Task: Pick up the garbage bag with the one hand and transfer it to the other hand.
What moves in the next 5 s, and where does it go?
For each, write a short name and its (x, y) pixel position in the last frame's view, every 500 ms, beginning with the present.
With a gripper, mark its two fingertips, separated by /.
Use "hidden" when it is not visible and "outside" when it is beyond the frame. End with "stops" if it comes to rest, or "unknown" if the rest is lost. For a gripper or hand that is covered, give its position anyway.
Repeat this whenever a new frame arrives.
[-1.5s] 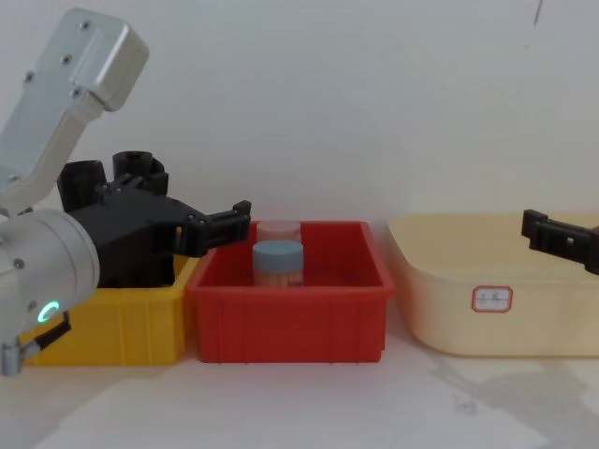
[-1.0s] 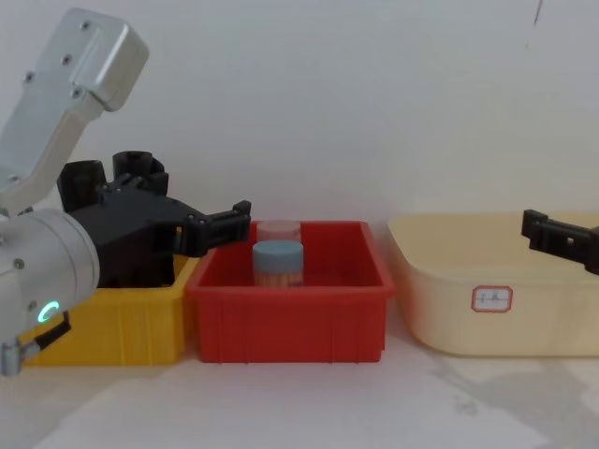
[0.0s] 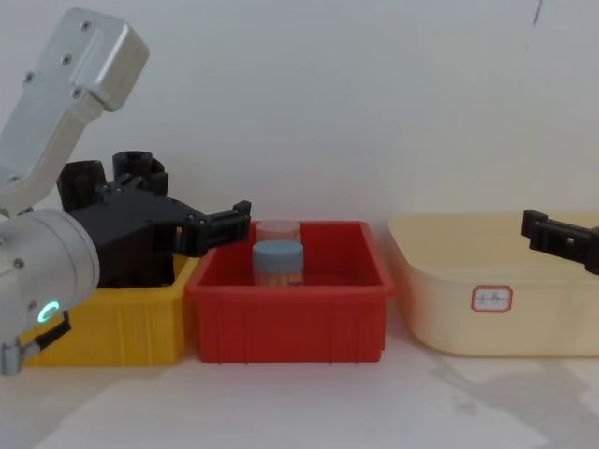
robot's left gripper: (172, 179)/(250, 209) (170, 185)/(249, 215) (144, 187)/(227, 214) (82, 184)/(167, 200) (35, 187)/(119, 196) (14, 192)/(97, 197) (10, 196)/(89, 200) (38, 195)/(111, 201) (60, 203)/(127, 211) (81, 205)/(129, 211) (94, 206)/(122, 210)

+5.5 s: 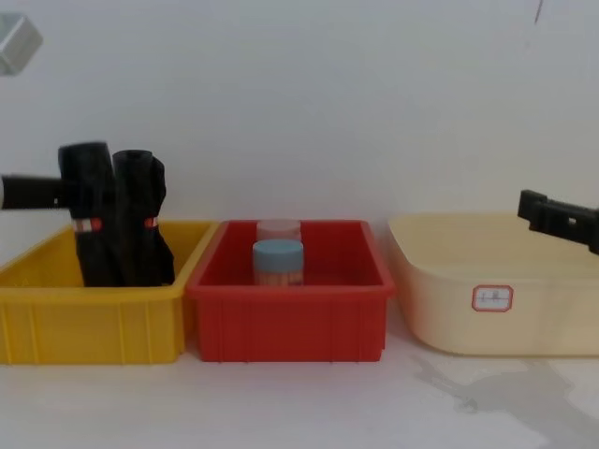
black garbage bag roll: (97, 221) (127, 140) (176, 92) (228, 92) (281, 106) (333, 126) (384, 148) (436, 166) (458, 174) (462, 175) (462, 176)
robot's left gripper: (103, 187)/(127, 191) (129, 103)/(152, 103) (180, 56)/(200, 52) (237, 55)/(254, 49) (301, 68)/(314, 62) (358, 81)/(367, 78) (419, 97)/(422, 97) (488, 110)/(486, 112) (520, 115)/(515, 119) (530, 117)/(525, 122) (537, 116)/(529, 123)
robot's right gripper: (520, 194)/outside (508, 169)/(580, 152) (501, 165)/(555, 139) (467, 192)/(501, 152) (435, 213)/(465, 178) (411, 197)/(450, 182) (392, 191)/(439, 177) (383, 211)/(434, 187) (381, 231)/(427, 207) (389, 233)/(415, 219) (390, 233)/(416, 220)

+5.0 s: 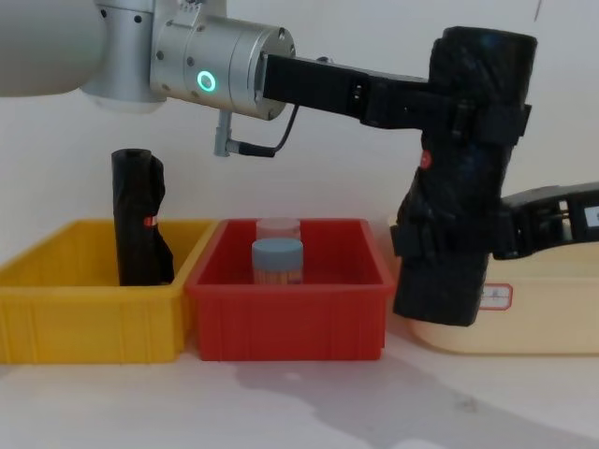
black garbage bag roll: (462, 176) (480, 152) (521, 145) (531, 116) (523, 80) (504, 56) (477, 238) (504, 257) (531, 276) (547, 288) (547, 288)
robot's left gripper: (537, 116)/(529, 123) (525, 117)/(512, 128) (465, 122)/(465, 131) (402, 114)/(417, 124) (344, 107)/(372, 118) (283, 104)/(323, 116) (220, 107)/(270, 120) (157, 112)/(216, 124) (94, 117)/(161, 128) (59, 120)/(129, 130) (48, 122)/(120, 132)
robot's right gripper: (390, 233)/(416, 220) (412, 204)/(439, 194) (466, 186)/(491, 176) (483, 159)/(509, 151) (475, 113)/(506, 107) (463, 84)/(496, 78) (447, 92)/(493, 84) (434, 97)/(501, 84) (432, 97)/(499, 84) (407, 119)/(469, 102) (345, 169)/(402, 147)

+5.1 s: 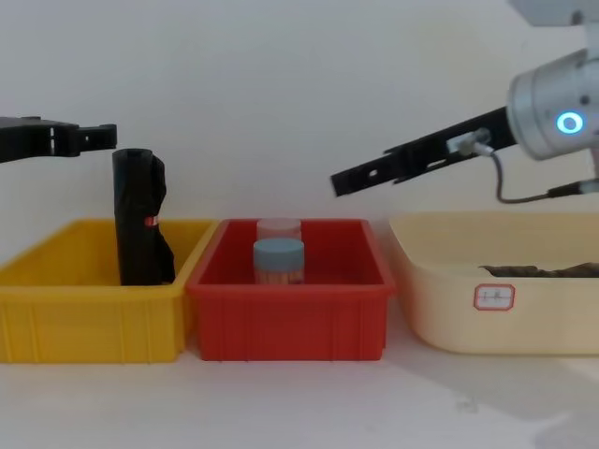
toothpick jar with blue lid: (278, 277) (278, 277) (278, 277) (278, 277) (280, 276) (282, 275) (286, 273) (298, 249) (331, 187) (400, 125) (438, 150)
robot's right gripper: (330, 180)/(386, 158) (279, 219)/(337, 195) (260, 211)/(320, 190) (246, 226)/(306, 204) (238, 232)/(298, 212) (244, 256)/(303, 236) (255, 267)/(299, 251) (262, 254)/(300, 242) (300, 159)/(339, 157) (374, 89)/(413, 95) (420, 122)/(459, 125)

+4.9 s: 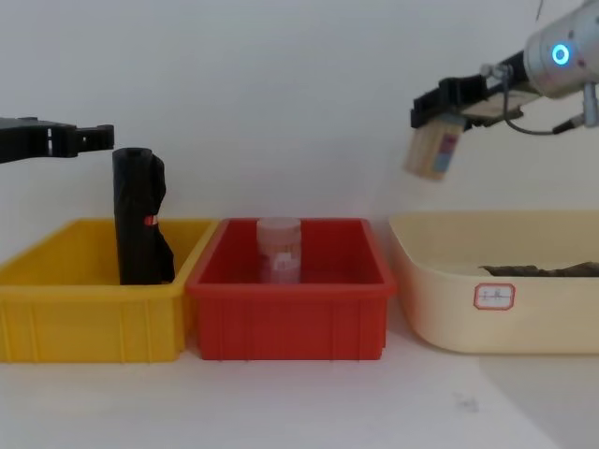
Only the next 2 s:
toothpick jar with blue lid: (436, 140) (444, 191) (452, 242) (452, 262) (453, 263)
robot's left gripper: (43, 122)/(116, 132) (43, 122)/(116, 132) (54, 120)/(125, 129) (92, 112)/(157, 119) (137, 104)/(194, 107)
robot's right gripper: (411, 114)/(450, 118) (431, 139)/(488, 141) (437, 146)/(497, 147) (439, 164)/(497, 164) (441, 197)/(493, 192)

